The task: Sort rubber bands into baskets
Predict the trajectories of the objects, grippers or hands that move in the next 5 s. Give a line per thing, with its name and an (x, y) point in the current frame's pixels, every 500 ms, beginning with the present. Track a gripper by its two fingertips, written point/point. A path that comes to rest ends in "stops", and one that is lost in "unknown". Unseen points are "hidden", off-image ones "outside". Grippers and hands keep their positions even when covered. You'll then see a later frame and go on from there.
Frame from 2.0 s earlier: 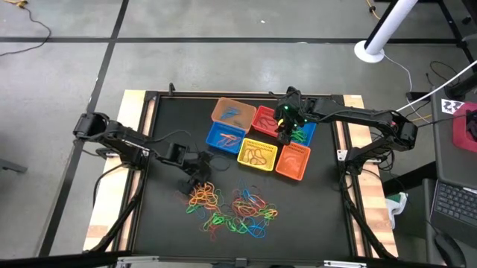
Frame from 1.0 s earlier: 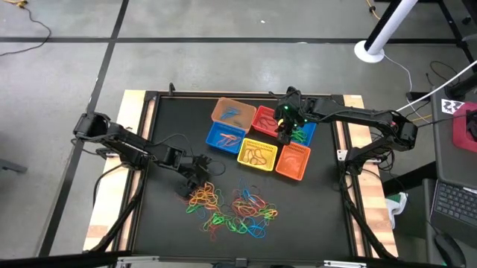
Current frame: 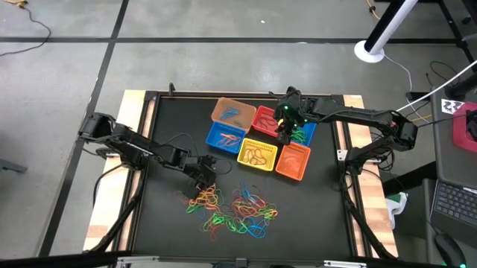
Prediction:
orange rubber band: (209, 189) (222, 175) (230, 155) (231, 139) stops
blue rubber band: (216, 194) (221, 191) (224, 189) (224, 189) (224, 189) (224, 189) (224, 189) (225, 188) (227, 189) (232, 186) (234, 162)
yellow rubber band: (206, 191) (203, 186) (201, 182) stops
robot's left gripper: (215, 184)/(215, 184) (229, 176)/(229, 176) (237, 150)/(237, 150) (232, 125)/(233, 127) (232, 124)/(233, 129) (222, 166)/(221, 171) (222, 186)/(221, 191) (223, 185)/(223, 190) (225, 187)/(225, 188) (232, 183)/(232, 183) (239, 161)/(239, 161)

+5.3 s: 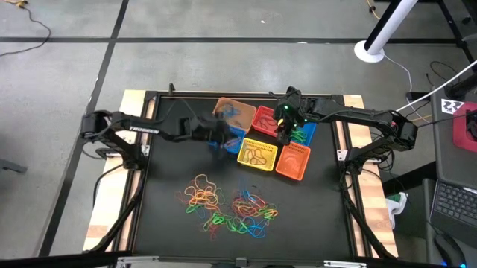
blue rubber band: (233, 141) (231, 128) (230, 114) stops
orange rubber band: (270, 212) (270, 212) (270, 212) (270, 212) (270, 212) (267, 212) (265, 212) (266, 203) (267, 189) (255, 160) (238, 134)
robot's left gripper: (238, 137)/(238, 137) (228, 105)/(228, 105) (226, 102)/(228, 105) (225, 104)/(227, 108) (224, 105)/(226, 109) (226, 109)/(228, 113) (229, 113)/(230, 117) (229, 113)/(230, 117) (230, 114)/(231, 118) (232, 120)/(233, 124) (225, 119)/(226, 123)
robot's right gripper: (274, 131)/(276, 125) (270, 153)/(269, 147) (275, 188)/(273, 180) (281, 211)/(280, 203) (276, 216)/(276, 209) (275, 216)/(275, 208) (277, 215)/(277, 213) (281, 212)/(281, 212) (291, 185)/(291, 185) (282, 144)/(282, 144) (240, 130)/(240, 130)

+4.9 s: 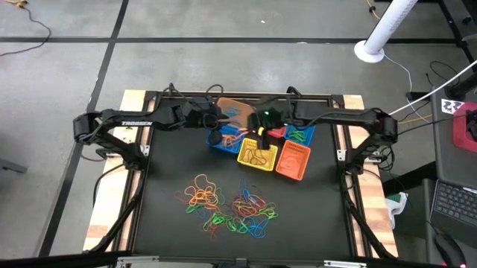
orange rubber band: (241, 133) (230, 138) stops
yellow rubber band: (201, 182) (201, 182) (201, 182) (201, 182) (201, 182) (203, 182) (208, 182) (214, 178) (218, 174) (221, 169) (226, 168)
yellow rubber band: (209, 191) (209, 191) (209, 191) (209, 191) (209, 191) (209, 191) (209, 191) (209, 190) (209, 189) (210, 187) (215, 182)
orange rubber band: (207, 194) (207, 194) (207, 194) (207, 194) (207, 194) (207, 194) (207, 194) (207, 193) (208, 191) (208, 189) (212, 185)
robot's left gripper: (229, 119)/(230, 123) (204, 136)/(205, 139) (202, 159)/(202, 163) (207, 167)/(206, 171) (202, 172)/(202, 176) (203, 175)/(203, 178) (205, 179)/(205, 179) (216, 167)/(216, 167) (225, 158)/(225, 158) (228, 157)/(228, 157) (228, 155)/(229, 159)
robot's right gripper: (245, 130)/(245, 130) (230, 134)/(230, 133) (230, 135)/(230, 128) (230, 136)/(230, 127) (232, 137)/(232, 128) (232, 138)/(232, 128) (231, 139)/(232, 130) (229, 156)/(229, 148) (226, 165)/(226, 157) (225, 164)/(225, 158) (233, 163)/(233, 163)

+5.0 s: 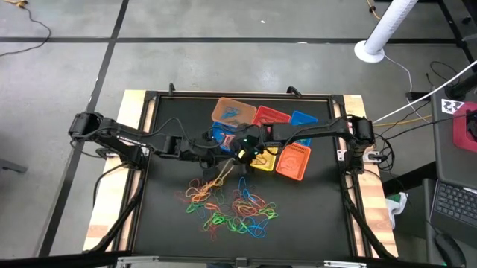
yellow rubber band: (226, 168) (250, 159) (265, 154) (270, 156) (265, 157) (258, 157) stops
robot's left gripper: (228, 155)/(229, 159) (228, 153)/(229, 161) (227, 153)/(228, 161) (226, 154)/(227, 162) (222, 170)/(223, 177) (219, 181)/(220, 189) (219, 182)/(219, 188) (220, 185)/(220, 186) (220, 184)/(220, 189) (220, 184)/(221, 190) (221, 180)/(222, 185)
robot's right gripper: (233, 163)/(233, 163) (255, 161)/(255, 161) (284, 155)/(284, 155) (297, 152)/(297, 152) (292, 157)/(292, 153) (284, 159)/(284, 151) stops

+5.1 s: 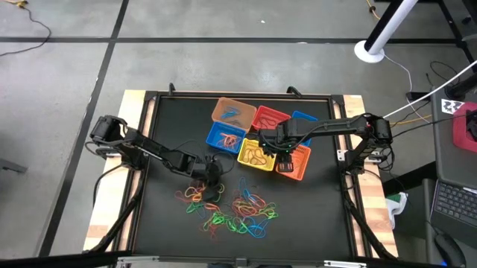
yellow rubber band: (218, 188) (220, 187) (222, 186) (224, 185) (234, 176) (239, 172) (240, 171) (241, 171) (249, 165) (261, 157) (274, 148)
orange rubber band: (217, 188) (219, 187) (220, 186) (222, 185) (232, 177) (236, 174) (237, 174) (238, 174) (239, 173) (242, 172) (244, 171)
robot's left gripper: (219, 180)/(220, 186) (216, 181)/(217, 187) (216, 184)/(217, 184) (226, 182)/(226, 182) (237, 172)/(237, 172) (243, 166)/(243, 167) (244, 165)/(244, 166) (244, 165)/(244, 166) (239, 164)/(240, 171) stops
robot's right gripper: (280, 159)/(280, 151) (280, 159)/(280, 151) (280, 159)/(280, 151) (276, 161)/(276, 153) (252, 164)/(252, 156) (247, 166)/(247, 159) (246, 172)/(245, 165) (247, 169)/(247, 169) (258, 169)/(258, 168) (288, 168)/(288, 168) (292, 154)/(292, 154)

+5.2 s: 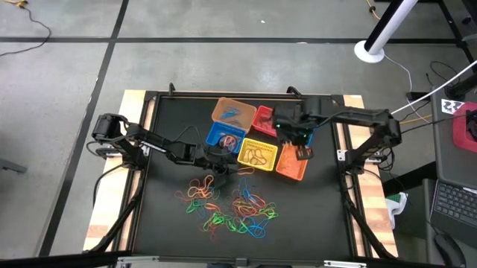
yellow rubber band: (279, 144) (277, 147) (276, 150) (275, 153) (273, 152) (272, 152) (269, 153) (262, 156) hidden hidden hidden
orange rubber band: (245, 170) (245, 170) (245, 170) (245, 171) (245, 173) (245, 175) (240, 170) (230, 148) (231, 141) stops
robot's left gripper: (237, 165)/(238, 172) (237, 166)/(238, 173) (237, 166)/(238, 174) (237, 166)/(238, 173) (240, 169)/(241, 176) (240, 172)/(240, 173) (236, 170)/(236, 171) (228, 140)/(228, 141) (225, 129)/(226, 133) (225, 131)/(227, 136) (227, 142)/(229, 148)
robot's right gripper: (294, 142)/(294, 142) (294, 144)/(294, 144) (305, 156)/(305, 156) (292, 158)/(291, 155) (290, 158)/(289, 151) (290, 158)/(290, 151) (289, 158)/(289, 151) (273, 153)/(273, 146) (250, 161)/(247, 153) (245, 182)/(240, 175) (247, 185)/(241, 179)

